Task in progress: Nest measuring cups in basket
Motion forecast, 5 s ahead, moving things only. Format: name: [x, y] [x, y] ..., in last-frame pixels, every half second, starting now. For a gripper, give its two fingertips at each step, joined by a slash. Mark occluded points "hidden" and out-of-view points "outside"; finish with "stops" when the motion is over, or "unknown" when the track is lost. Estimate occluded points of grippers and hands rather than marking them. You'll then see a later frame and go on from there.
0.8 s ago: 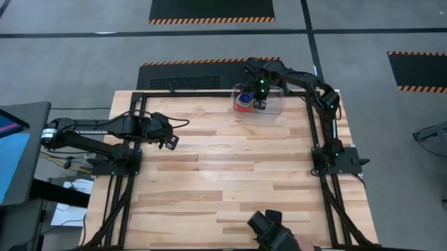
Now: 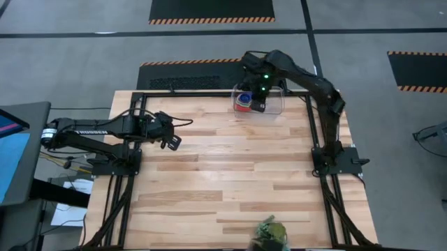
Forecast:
robot's left gripper: [172, 131]/[172, 131] [173, 131]/[173, 131] [173, 131]/[173, 131] [173, 131]/[173, 131] [172, 127]/[172, 127] [172, 143]/[172, 143] [184, 148]/[184, 148] [184, 150]/[184, 150] [183, 145]/[183, 145] [181, 140]/[181, 140] [181, 138]/[181, 138]
robot's right gripper: [255, 106]/[255, 106] [267, 122]/[267, 122] [271, 119]/[271, 119] [272, 120]/[272, 120] [270, 122]/[270, 122] [268, 140]/[268, 139] [273, 145]/[272, 144] [275, 156]/[274, 155] [275, 158]/[274, 156] [274, 152]/[273, 151] [272, 149]/[272, 148]

